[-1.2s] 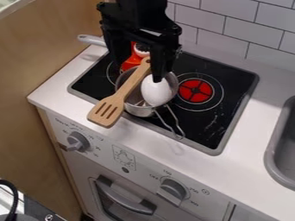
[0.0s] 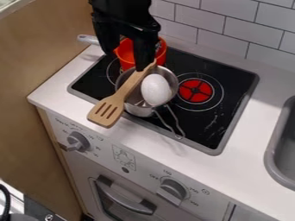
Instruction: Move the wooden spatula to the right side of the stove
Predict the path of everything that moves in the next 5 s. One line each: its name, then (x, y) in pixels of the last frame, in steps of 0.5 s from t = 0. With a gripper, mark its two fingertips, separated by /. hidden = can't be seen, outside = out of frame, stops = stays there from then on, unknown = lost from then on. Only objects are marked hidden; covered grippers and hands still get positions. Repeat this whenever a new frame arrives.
wooden slotted spatula: (119, 96) (119, 96) (119, 96) (119, 96) (119, 96) (118, 96) (118, 96) (119, 95) (121, 85) (145, 80) (184, 77)
white egg: (156, 90) (156, 90) (156, 90) (157, 89) (159, 88) (160, 85) (159, 87) (157, 89) (149, 85) (146, 85) (146, 88)
black robot gripper: (109, 54)/(141, 70) (111, 63)/(139, 79) (113, 72)/(139, 87) (115, 78)/(140, 93) (117, 83)/(142, 97) (118, 86)/(143, 99) (118, 88)/(137, 98) (120, 87)/(133, 95) (123, 76)/(137, 85) (145, 70)/(160, 77) (181, 66)/(198, 72)

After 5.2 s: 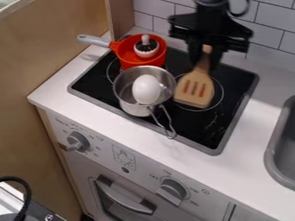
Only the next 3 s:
wooden slotted spatula: (199, 76) (229, 96) (244, 123) (241, 127) (242, 130) stops
white egg: (147, 90) (139, 89) (142, 90) (140, 90) (139, 88) stops
black robot gripper: (195, 64)/(212, 70) (223, 83)/(241, 88) (236, 108)/(255, 113) (232, 113)/(253, 118) (224, 111)/(262, 124) (196, 86)/(240, 97) (172, 75)/(218, 82)

